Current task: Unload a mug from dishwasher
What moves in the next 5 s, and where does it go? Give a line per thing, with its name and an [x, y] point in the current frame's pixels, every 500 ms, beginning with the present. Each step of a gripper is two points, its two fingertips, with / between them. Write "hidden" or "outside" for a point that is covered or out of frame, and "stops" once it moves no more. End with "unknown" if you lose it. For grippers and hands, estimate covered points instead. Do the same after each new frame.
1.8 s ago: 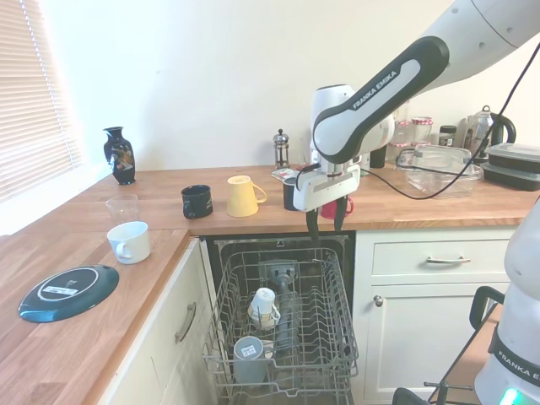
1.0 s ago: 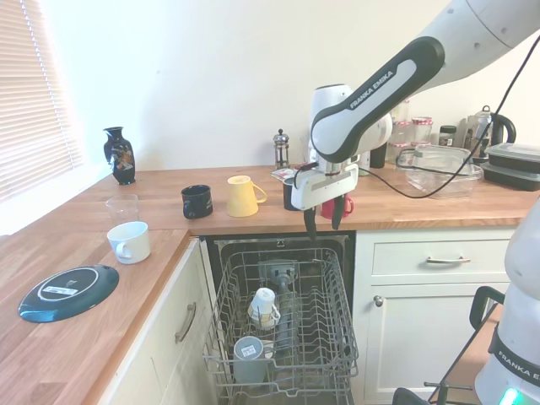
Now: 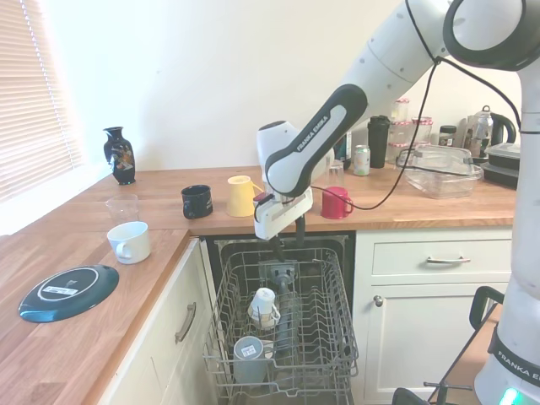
white patterned mug: [264, 309] [264, 309] [264, 309] [264, 309] [264, 309] [264, 309] [264, 309] [264, 309] [263, 308] [261, 305] [257, 295]
robot gripper: [282, 262]/[300, 246] [280, 280]/[297, 262] [278, 298]/[293, 279] [276, 309]/[291, 290] [274, 316]/[289, 297] [272, 320]/[287, 302] [268, 320]/[283, 302] [265, 322]/[279, 305] [264, 322]/[276, 306] [265, 321]/[271, 305] [264, 313]/[269, 298]

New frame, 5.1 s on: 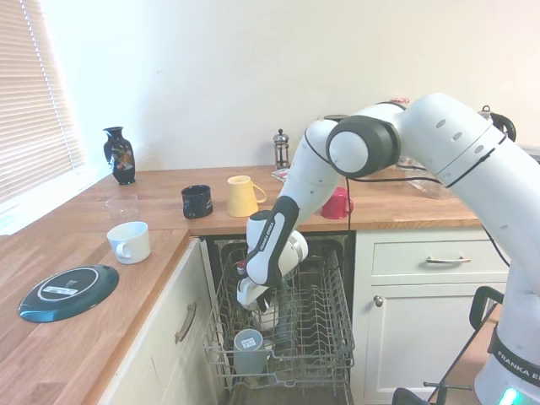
white patterned mug: [256, 294] [262, 280] [265, 274] [273, 264] [282, 243] [282, 219] [280, 201] [278, 200] [279, 203] stops
robot gripper: [264, 311]/[269, 297] [270, 296]/[274, 283] [275, 291]/[278, 278] [283, 280]/[286, 267] [295, 260]/[296, 247] [294, 237]/[296, 224] [294, 218]/[296, 205] stops

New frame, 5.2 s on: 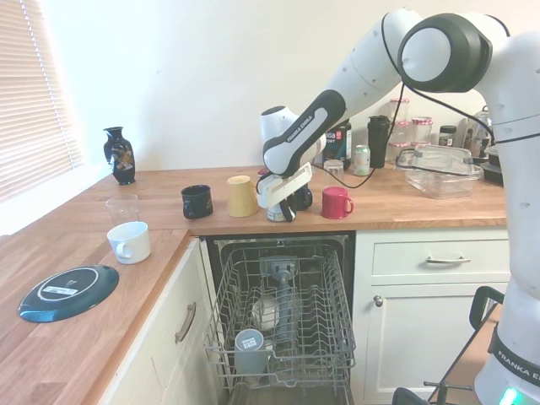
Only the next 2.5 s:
robot gripper: [290, 221]/[294, 208] [289, 221]/[293, 208] [289, 221]/[293, 208] [288, 221]/[298, 207] [287, 221]/[303, 205] [288, 220]/[306, 201]

